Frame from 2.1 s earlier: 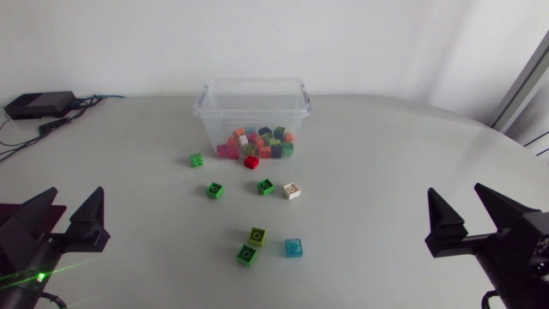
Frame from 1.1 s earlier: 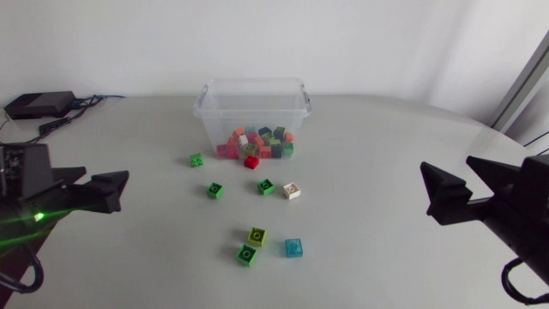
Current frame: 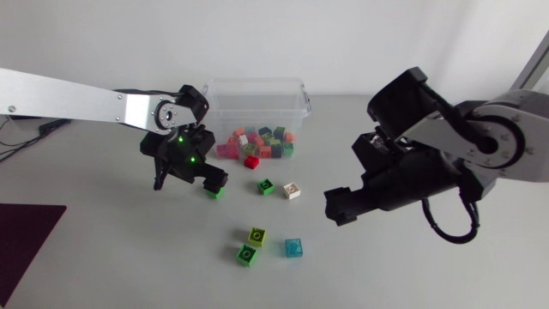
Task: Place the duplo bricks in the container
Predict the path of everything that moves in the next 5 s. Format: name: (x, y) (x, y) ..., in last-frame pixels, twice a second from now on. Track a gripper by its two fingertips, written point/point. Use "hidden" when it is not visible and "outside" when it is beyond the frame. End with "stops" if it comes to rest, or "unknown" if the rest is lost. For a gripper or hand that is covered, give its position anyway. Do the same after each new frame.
green duplo brick: (215, 191) (215, 191) (214, 188) (214, 174) (214, 157) (216, 138) (221, 112) (226, 87) (236, 117) (243, 144) (243, 144)
translucent blue duplo brick: (293, 248) (293, 248) (293, 248) (294, 248) (294, 248) (295, 244) (299, 225) (302, 206) (293, 149) (280, 104) (273, 94)
robot's left gripper: (193, 185)/(219, 196) (205, 189)/(224, 198) (212, 192)/(221, 196) (210, 161)/(220, 165) (211, 159)/(221, 163) (213, 139)/(223, 142) (216, 95)/(227, 96) (225, 83)/(236, 84) (198, 88)/(224, 88) (157, 110)/(184, 115) (166, 130)/(187, 143)
robot's right gripper: (325, 220)/(362, 209) (310, 235)/(344, 220) (299, 248)/(331, 232) (294, 246)/(327, 235) (280, 251)/(307, 242) (288, 253)/(308, 247) (291, 250)/(304, 246) (299, 224)/(312, 221) (283, 137)/(296, 136) (272, 108)/(284, 108) (266, 92)/(278, 92)

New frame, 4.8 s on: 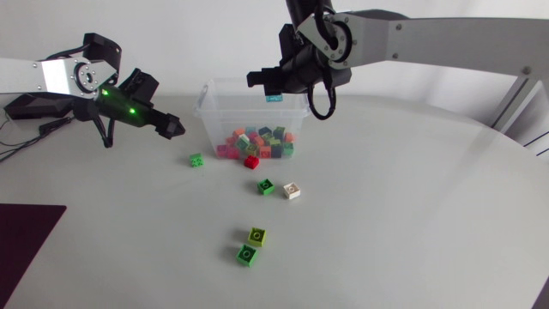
translucent blue duplo brick: (274, 94) (272, 93) (265, 133) (265, 128) stops
green duplo brick: (196, 160) (196, 160) (196, 160) (196, 160) (195, 161) (190, 149) (195, 116) (220, 83) (230, 98) (225, 135) (224, 142)
robot's left gripper: (163, 124)/(187, 135) (170, 141)/(188, 156) (184, 151)/(197, 170) (190, 148)/(199, 166) (195, 161)/(198, 167) (186, 158)/(188, 163) (195, 125)/(198, 130) (217, 85)/(222, 89) (229, 90)/(237, 94) (204, 96)/(231, 108) (197, 158)/(222, 180)
robot's right gripper: (266, 94)/(278, 94) (265, 92)/(277, 92) (253, 89)/(281, 86) (264, 128)/(296, 117) (278, 176)/(308, 163) (279, 199)/(303, 187) (283, 199)/(302, 189) (290, 192)/(300, 187) (295, 155)/(306, 152) (287, 112)/(299, 109) (271, 97)/(282, 95)

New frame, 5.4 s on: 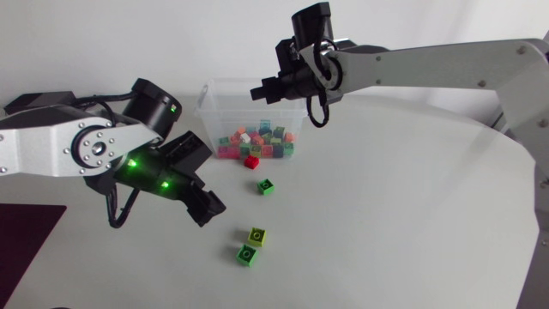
green duplo brick: (246, 255) hidden hidden hidden (227, 220) (202, 186) (193, 146) (194, 118) (209, 93) (228, 111) (235, 130)
lime duplo brick: (256, 237) (256, 237) (256, 237) (256, 237) (256, 237) (256, 237) hidden hidden (265, 209) (279, 181) (282, 135)
robot's left gripper: (203, 190)/(225, 216) (219, 229)/(241, 257) (226, 246)/(248, 271) (238, 253)/(252, 269) (222, 235)/(230, 244) (192, 192)/(202, 200) (188, 154)/(198, 161) (189, 125)/(199, 130) (205, 98)/(215, 101) (226, 91)/(236, 94) (208, 97)/(234, 106)
robot's right gripper: (264, 96)/(275, 93) (263, 92)/(289, 87) (289, 100)/(325, 92) (304, 147)/(340, 134) (282, 221)/(304, 189) (256, 255)/(272, 220) (254, 250)/(266, 219) (254, 246)/(260, 229) (261, 226)/(265, 215) (276, 191)/(282, 181) (277, 138)/(285, 131)

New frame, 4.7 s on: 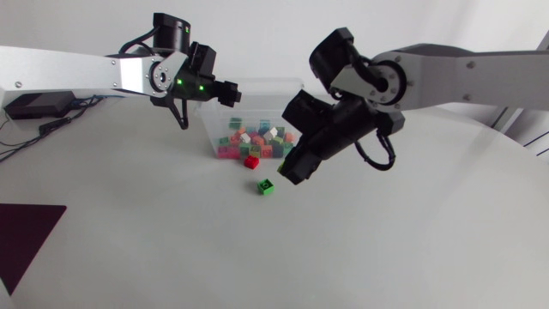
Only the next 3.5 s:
green duplo brick: (235, 124) (234, 135) (234, 135) (234, 135) (234, 135) hidden hidden hidden
lime duplo brick: (286, 167) (280, 113) (274, 104) (276, 117) (278, 130) stops
robot's left gripper: (221, 92)/(240, 98) (203, 112)/(230, 124) (225, 162)/(248, 176) (229, 173)/(251, 186) (235, 168)/(258, 178) (239, 167)/(261, 176) (247, 164)/(264, 171) (240, 173)/(248, 177)
robot's right gripper: (282, 178)/(288, 169) (275, 120)/(284, 114) (266, 105)/(275, 101) (264, 97)/(273, 94) (268, 90)/(289, 85) (274, 119)/(303, 109) (275, 169)/(301, 152) (268, 190)/(291, 173)

